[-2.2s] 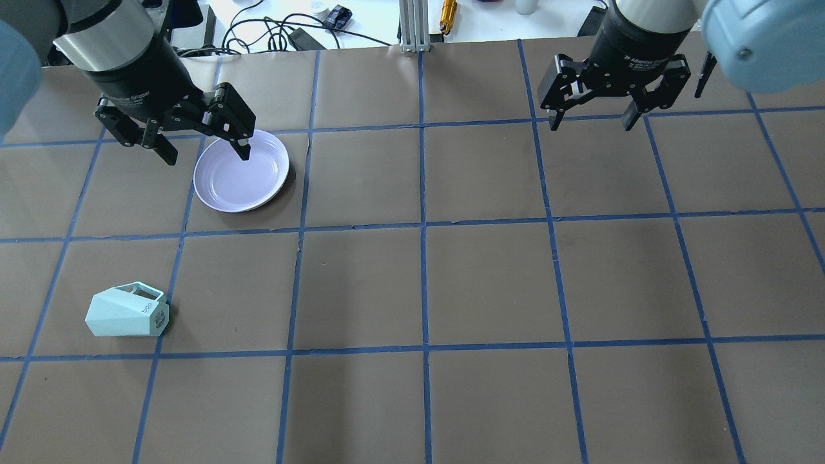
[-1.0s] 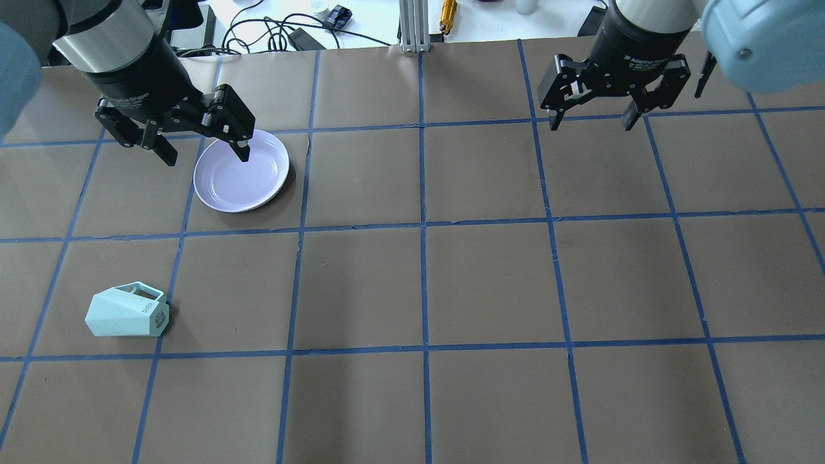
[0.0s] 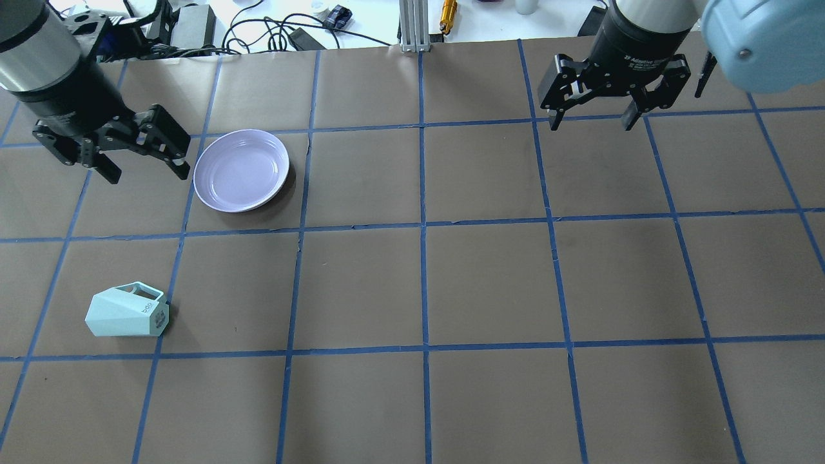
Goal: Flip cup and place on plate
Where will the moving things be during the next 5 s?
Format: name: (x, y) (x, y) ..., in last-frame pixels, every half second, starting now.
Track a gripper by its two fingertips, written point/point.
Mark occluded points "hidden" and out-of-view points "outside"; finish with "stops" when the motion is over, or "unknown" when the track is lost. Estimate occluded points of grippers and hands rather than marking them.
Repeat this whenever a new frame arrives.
mint green faceted cup: (128, 311) (128, 311) (128, 311) (128, 311) (128, 311) (128, 311) (125, 313) (118, 319) (95, 300) (78, 262) (106, 222)
robot's left gripper: (123, 179)/(187, 175) (49, 212)/(102, 209) (33, 260)/(70, 253) (53, 293)/(76, 282) (79, 312)/(91, 301) (99, 322)/(104, 313) (114, 326)/(114, 321) (113, 324)/(113, 323) (80, 301)/(80, 300) (71, 257)/(72, 256) (109, 218)/(110, 218)

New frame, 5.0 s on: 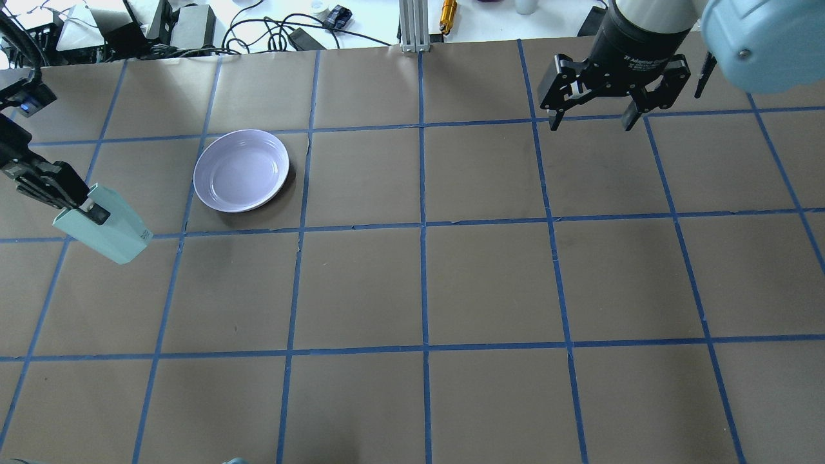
mint green faceted cup: (103, 224) (143, 196) (183, 167) (211, 153) (224, 155) (226, 168) stops
robot's left gripper: (105, 221)/(107, 220) (158, 184)/(160, 184) (198, 164)/(200, 164) (226, 155)/(228, 156) (236, 161)/(238, 163) (236, 173)/(238, 174) (229, 164)/(247, 175) (214, 152)/(247, 170) (204, 152)/(252, 162) (197, 169)/(259, 164) (188, 182)/(254, 170)

